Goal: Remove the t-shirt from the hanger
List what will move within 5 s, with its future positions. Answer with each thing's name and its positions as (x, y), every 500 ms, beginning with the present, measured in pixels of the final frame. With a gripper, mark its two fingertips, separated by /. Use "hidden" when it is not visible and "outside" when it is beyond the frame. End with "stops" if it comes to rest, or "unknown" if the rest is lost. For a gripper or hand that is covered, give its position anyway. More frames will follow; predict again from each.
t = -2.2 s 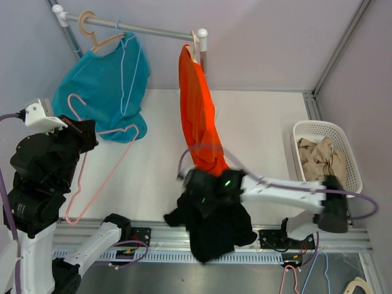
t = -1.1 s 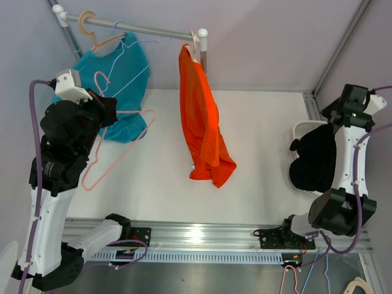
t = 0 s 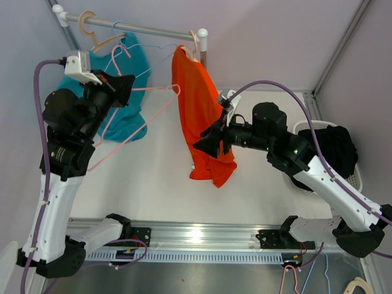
pink wire hanger: (129, 107) (147, 79) (147, 72) (151, 65) (147, 67) (141, 70) (143, 67) (140, 67) (144, 64) (142, 63) (151, 66)
teal t-shirt: (104, 91) (104, 91) (105, 91) (106, 91) (106, 91) (106, 91) (106, 91) (106, 91) (106, 91) (107, 91) (117, 97)
orange t-shirt: (203, 118) (203, 118) (206, 114) (208, 111) stops
thin cream hanger: (195, 66) (195, 66) (199, 62) stops
blue wire hanger: (131, 59) (132, 60) (134, 58) (134, 57) (132, 60) (133, 63) (133, 64) (130, 65) (130, 64) (130, 63) (144, 63)
robot's left gripper: (134, 75)/(134, 75) (149, 52)/(149, 52) (153, 47)/(153, 47) (150, 26)/(150, 26) (150, 40)/(150, 40) (129, 46)/(151, 44) (96, 49)/(123, 47) (87, 46)/(111, 41) (82, 38)/(106, 34) (92, 30)/(98, 29) (97, 29)/(97, 29)
robot's right gripper: (194, 144)/(200, 134) (215, 138)/(223, 126) (215, 138)/(225, 128) (212, 138)/(221, 128) (217, 138)/(228, 127) (214, 140)/(225, 130) (205, 142)/(216, 130) (207, 142)/(220, 128) (212, 135)/(224, 124) (211, 132)/(222, 123) (210, 125)/(221, 116)

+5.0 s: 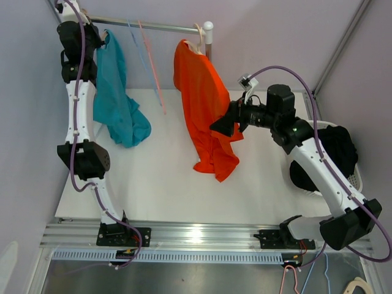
teal t-shirt: (117, 97) (122, 96) (123, 98) (122, 117) (120, 151) (127, 162) (132, 164) (131, 160) (129, 151) (130, 150) (135, 155)
thick beige plastic hanger: (99, 56) (106, 56) (104, 58) (97, 80) (95, 120) (104, 128) (114, 120) (118, 107) (114, 102) (114, 104) (117, 104)
orange t-shirt: (206, 110) (198, 104) (189, 104) (190, 110) (190, 113) (187, 110) stops
thin cream hanger: (200, 59) (179, 53) (165, 52) (166, 56) stops
blue wire hanger: (145, 62) (135, 65) (140, 64) (147, 64) (145, 64) stops
robot's left gripper: (96, 29)/(96, 29) (106, 28)/(106, 28) (99, 26)/(99, 26) (92, 52)/(92, 52) (90, 85)/(90, 85) (101, 98)/(101, 98) (102, 95)/(102, 95) (114, 86)/(114, 86) (102, 72)/(102, 72) (99, 75)/(99, 75) (101, 72)/(101, 72)
robot's right gripper: (211, 126)/(221, 117) (205, 86)/(214, 82) (205, 85)/(213, 80) (223, 109)/(240, 106) (208, 143)/(224, 129) (144, 196)/(152, 173) (121, 175)/(122, 173) (132, 160)/(135, 157) (133, 209)/(143, 192) (137, 179)/(159, 162) (151, 173)/(151, 173)

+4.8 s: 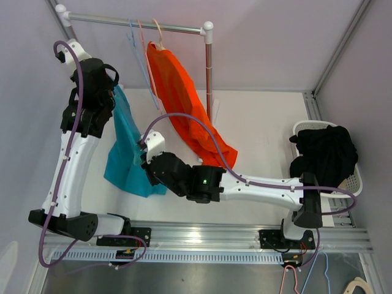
pink wire hanger: (150, 67) (149, 67) (150, 67) (150, 67) (149, 67) (149, 67) (151, 67) (160, 64) (150, 67) stops
teal t-shirt: (131, 150) (142, 165) (143, 164) (146, 168) (163, 163) (245, 121) (323, 125) (330, 124) (328, 140) (324, 149) (321, 153)
thick beige plastic hanger: (114, 104) (124, 103) (118, 151) (96, 183) (95, 170) (107, 121) (113, 90) (114, 73) (114, 77) (111, 84) (109, 92)
blue wire hanger: (142, 64) (141, 65) (138, 66) (138, 66) (137, 65) (139, 65) (144, 63) (150, 57) (139, 59) (130, 59) (127, 60)
robot's left gripper: (99, 75)/(99, 75) (104, 68)/(104, 68) (110, 110)/(110, 110) (85, 137)/(85, 137) (86, 122)/(86, 122) (106, 66)/(106, 66) (109, 51)/(109, 51) (111, 28)/(111, 28) (111, 33)/(111, 33) (109, 51)/(109, 51) (95, 56)/(95, 56)
robot's right gripper: (144, 164)/(144, 164) (180, 210)/(180, 210) (171, 160)/(171, 160) (136, 165)/(155, 155) (155, 188)/(155, 188) (231, 141)/(231, 141) (337, 98)/(337, 98) (367, 100)/(367, 100) (355, 123)/(355, 123) (327, 151)/(327, 151) (318, 150)/(320, 155)

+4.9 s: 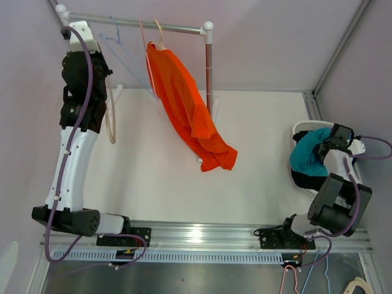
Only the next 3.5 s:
thick beige plastic hanger: (109, 93) (111, 87) (113, 69) (102, 59) (111, 62) (107, 61) stops
robot's left gripper: (95, 53)/(95, 53) (94, 47)/(94, 47) (104, 30)/(104, 30) (93, 21)/(93, 21) (106, 30)/(110, 29) (85, 42)/(108, 35) (83, 82)/(108, 74) (95, 137)/(120, 138)
robot's right gripper: (320, 152)/(320, 153) (331, 118)/(343, 139) (327, 98)/(344, 117) (314, 101)/(333, 118) (311, 103)/(330, 120) (303, 103)/(323, 118) (297, 102)/(316, 115) (287, 115)/(307, 126)

